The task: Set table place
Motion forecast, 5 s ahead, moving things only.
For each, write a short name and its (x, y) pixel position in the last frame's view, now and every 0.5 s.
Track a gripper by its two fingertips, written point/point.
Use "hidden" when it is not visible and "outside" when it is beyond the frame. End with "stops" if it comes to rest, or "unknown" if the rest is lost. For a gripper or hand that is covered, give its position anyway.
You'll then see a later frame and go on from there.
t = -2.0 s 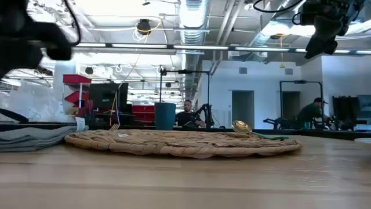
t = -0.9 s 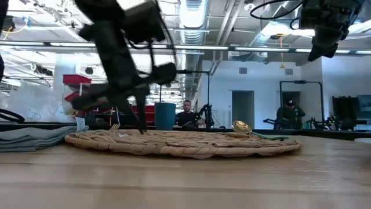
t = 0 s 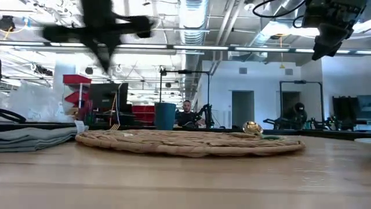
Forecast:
folded grey napkin: (32, 139) (32, 139) (34, 138) (37, 137) (39, 137) stops
left gripper: (106, 73)/(108, 73) (33, 114)/(38, 114) (17, 129)/(25, 129) (27, 131)/(36, 131) (37, 131)/(46, 131) (59, 116)/(66, 116) (94, 97)/(102, 97) (104, 106)/(121, 105) (103, 111)/(120, 110) (98, 120)/(116, 119) (94, 128)/(112, 127)
right gripper: (312, 59)/(315, 60) (314, 60)/(317, 61) (314, 60)/(317, 61) (314, 59)/(316, 61) (311, 59)/(314, 60) (303, 60)/(306, 62) (294, 68)/(297, 70) (295, 76)/(298, 78) stops

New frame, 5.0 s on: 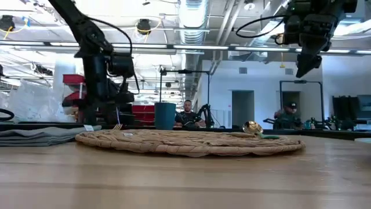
gold fork with green handle: (112, 129) (115, 128) (121, 107) (98, 107) (73, 107) (60, 114) (54, 121) (52, 131) stops
left gripper: (94, 128)/(112, 127) (106, 129)/(110, 129) (117, 108)/(120, 108) (95, 109)/(99, 109) (71, 109)/(76, 109) (56, 117)/(61, 117) (49, 122)/(56, 122) (78, 111)/(87, 110) (185, 57)/(190, 53) (153, 19)/(156, 18) (131, 8)/(134, 7)
right gripper: (296, 77)/(299, 78) (296, 76)/(299, 78) (297, 73)/(300, 75) (298, 73)/(301, 75) (299, 73)/(302, 74) (299, 73)/(303, 74) (300, 73)/(303, 74) (299, 73)/(303, 74) (302, 71)/(306, 73) (332, 78)/(338, 80) (369, 111)/(370, 115)

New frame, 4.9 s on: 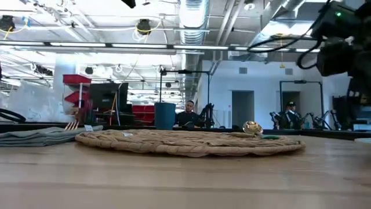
pale round plate: (365, 143) (365, 143) (365, 143) (360, 138) (341, 115) (283, 94) (188, 99) (175, 108) (168, 117) (166, 127) (166, 127)
left gripper: (131, 8)/(134, 7) (131, 9)/(134, 8) (130, 11)/(133, 9) (128, 12)/(131, 11) (119, 16)/(122, 15) (106, 21)/(109, 20) (92, 24)/(96, 23) (77, 30)/(81, 28) (74, 31)/(78, 29) (78, 30)/(82, 28) (78, 44)/(82, 42)
right gripper: (369, 111)/(370, 115) outside outside outside outside (292, 86)/(296, 89) (206, 80)/(209, 83) (189, 93)/(192, 96) (182, 95)/(185, 96) (178, 93)/(181, 96) (175, 96)/(178, 99)

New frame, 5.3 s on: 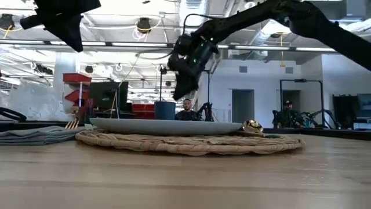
dark blue cup: (165, 116) (165, 116) (165, 116) (165, 116) (165, 116) (166, 116) (168, 115) (179, 109) (201, 105) (211, 110) (211, 111)
left gripper: (78, 52)/(82, 51) (81, 54)/(85, 52) (136, 72)/(139, 71) (168, 93)/(171, 92) (162, 91)/(168, 88) (158, 91)/(165, 88) (158, 105)/(164, 102) (169, 110)/(174, 108) (192, 107)/(196, 105) (200, 111)/(204, 109) (199, 110)/(203, 108)
right gripper: (173, 98)/(176, 100) (172, 84)/(175, 85) (210, 80)/(214, 81) (214, 73)/(220, 74) (214, 76)/(219, 79) (214, 79)/(220, 82) (219, 78)/(224, 80) (238, 64)/(242, 66) (267, 42)/(272, 44) (278, 39)/(283, 42) (279, 39)/(284, 41)

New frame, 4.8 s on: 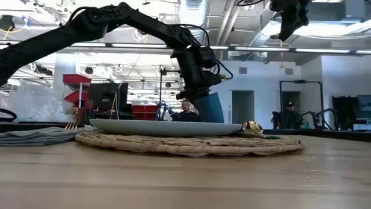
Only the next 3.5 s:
dark blue cup: (210, 111) (212, 110) (215, 109) (216, 112) (216, 116) stops
left gripper: (198, 111)/(202, 109) (200, 109)/(204, 107) (202, 108)/(206, 106) (202, 110)/(209, 106) (204, 104)/(214, 100) (199, 73)/(206, 71) (163, 58)/(168, 55) (128, 43)/(130, 40)
right gripper: (279, 39)/(283, 41) (279, 39)/(284, 41) (279, 39)/(284, 42) (280, 39)/(285, 42) (282, 40)/(287, 43) (284, 40)/(288, 43) (291, 39)/(294, 41) (299, 37)/(301, 39)

